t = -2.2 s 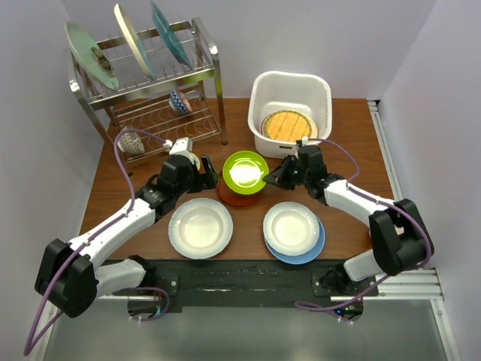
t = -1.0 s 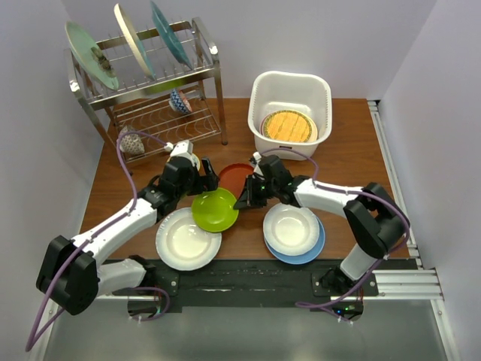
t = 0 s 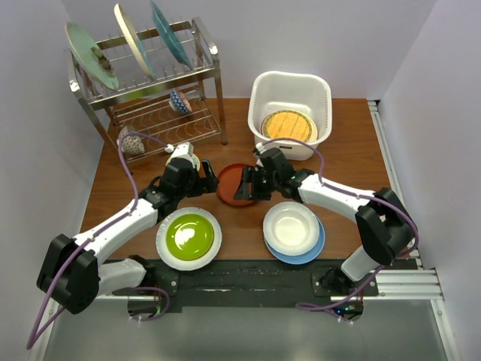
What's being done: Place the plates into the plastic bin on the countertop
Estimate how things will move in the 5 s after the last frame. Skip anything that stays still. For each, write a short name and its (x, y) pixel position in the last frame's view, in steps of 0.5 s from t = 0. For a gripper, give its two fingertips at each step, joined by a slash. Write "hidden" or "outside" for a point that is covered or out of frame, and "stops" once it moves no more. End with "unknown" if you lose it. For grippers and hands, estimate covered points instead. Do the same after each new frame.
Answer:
red scalloped plate: (239, 184) (239, 184) (239, 184) (238, 189) (240, 186) (242, 167) (254, 141) (276, 123) (285, 112) (289, 113) (287, 120)
robot's left gripper: (194, 185)/(217, 180) (194, 185)/(218, 181) (195, 187)/(218, 183) (194, 189)/(218, 187) (192, 190)/(216, 188) (191, 188)/(215, 186) (190, 190)/(215, 188) stops
robot's right gripper: (235, 197)/(247, 198) (252, 190)/(264, 192) (256, 192)/(263, 194) (260, 192)/(260, 192) (263, 189)/(263, 189) (267, 169)/(267, 169) (282, 141)/(282, 141) (301, 130)/(301, 130) (309, 120)/(309, 120) (310, 122)/(310, 123) (304, 119)/(312, 123)

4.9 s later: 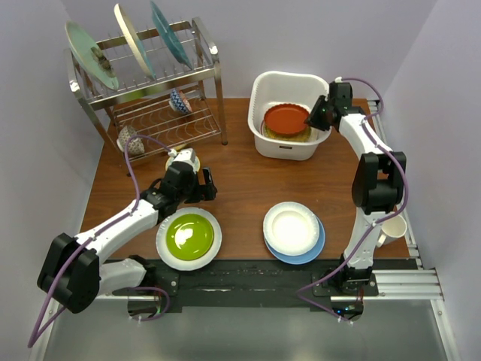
lime green plate: (189, 237) (189, 237) (189, 237) (189, 237) (189, 237) (190, 237) (191, 238) (192, 239) (191, 239) (197, 235) (205, 233)
robot's left gripper: (191, 192)/(215, 190) (190, 192)/(214, 190) (186, 196)/(209, 192) (173, 208)/(197, 199) (172, 219)/(195, 210) (174, 220)/(197, 211) (177, 219)/(200, 211) (182, 222)/(204, 215) (182, 221)/(204, 214) (182, 221)/(204, 214) (179, 217)/(202, 210)
robot's right gripper: (306, 121)/(311, 124) (303, 117)/(314, 123) (293, 107)/(304, 112) (249, 158)/(260, 159) (223, 217)/(231, 215) (208, 238)/(214, 235) (208, 239)/(215, 237) (211, 238)/(218, 236) (213, 234)/(214, 233) (218, 227)/(218, 227) (225, 222)/(226, 222)

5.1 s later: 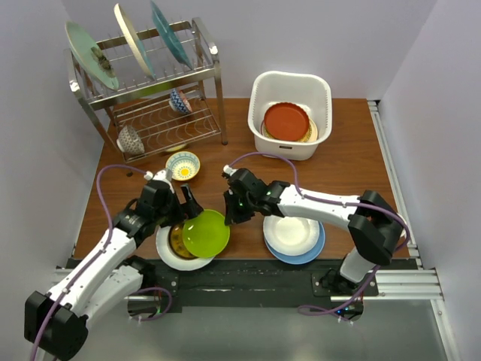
lime green plate: (206, 233) (213, 225) (220, 211) (225, 195) (229, 178) (241, 147) (259, 123) (277, 111) (290, 108) stops
robot's left gripper: (179, 217)/(202, 209) (178, 212)/(201, 205) (176, 209)/(199, 201) stops
robot's right gripper: (226, 222)/(227, 222) (234, 215)/(234, 215) (238, 205)/(238, 205) (247, 194)/(247, 194) (250, 174)/(251, 174) (262, 145)/(263, 145) (281, 125)/(281, 125) (297, 116)/(297, 116) (308, 117)/(308, 117) (311, 110)/(311, 110) (310, 113)/(311, 113)

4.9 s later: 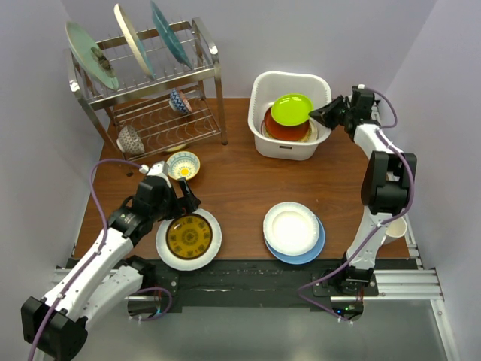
lime green plate: (292, 110) (290, 111) (287, 119) stops
robot's left gripper: (176, 209)/(199, 202) (176, 209)/(199, 203) (176, 209)/(199, 203) (175, 209)/(199, 202) (175, 209)/(199, 202) (175, 217)/(198, 209) (174, 231)/(200, 225) (174, 232)/(200, 226) (183, 231)/(207, 225) (187, 229)/(210, 223) (187, 229)/(210, 223)
robot's right gripper: (310, 114)/(310, 115) (307, 114)/(308, 115) (304, 110)/(309, 116) (303, 107)/(311, 114) (274, 115)/(284, 120) (262, 140)/(272, 143) (246, 173)/(256, 174) (234, 188)/(244, 188) (226, 205)/(236, 205) (215, 219)/(223, 219) (213, 232)/(218, 231)

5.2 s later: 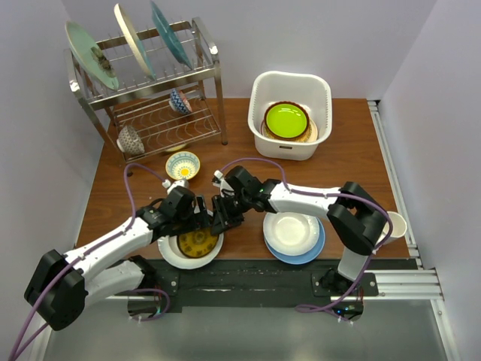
yellow patterned plate with brown rim: (198, 236) (198, 236) (198, 236) (198, 236) (198, 236) (197, 236) (197, 236) (197, 236) (202, 231) (216, 214) (232, 193)
robot's left gripper: (186, 229)/(210, 223) (186, 229)/(210, 222) (186, 229)/(210, 222) (186, 229)/(210, 223) (186, 229)/(210, 223) (186, 228)/(210, 223) (185, 221)/(209, 216) (178, 215)/(202, 209) (176, 217)/(200, 210) (176, 217)/(199, 210) (178, 221)/(202, 214)
robot's right gripper: (211, 234)/(216, 233) (211, 234)/(216, 233) (216, 232)/(223, 231) (217, 231)/(224, 230) (216, 232)/(221, 230) (216, 232)/(216, 232) (216, 232)/(216, 232) (216, 232)/(216, 232) (220, 226)/(220, 226) (236, 208)/(236, 208) (252, 193)/(253, 193)

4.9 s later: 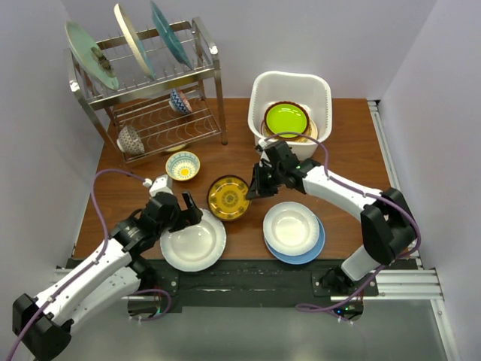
yellow patterned plate with brown rim: (229, 198) (241, 177) (250, 150) (266, 125) (275, 118) (280, 116) (285, 111) (284, 117) (286, 119) stops
robot's right gripper: (248, 197)/(248, 197) (259, 179)/(259, 179) (267, 154)/(267, 154) (285, 129)/(285, 130) (294, 122)/(295, 122) (295, 125)/(295, 125) (299, 121)/(299, 121) (297, 125)/(297, 126) (300, 120)/(303, 123) (298, 118)/(305, 125) (307, 113)/(318, 123)

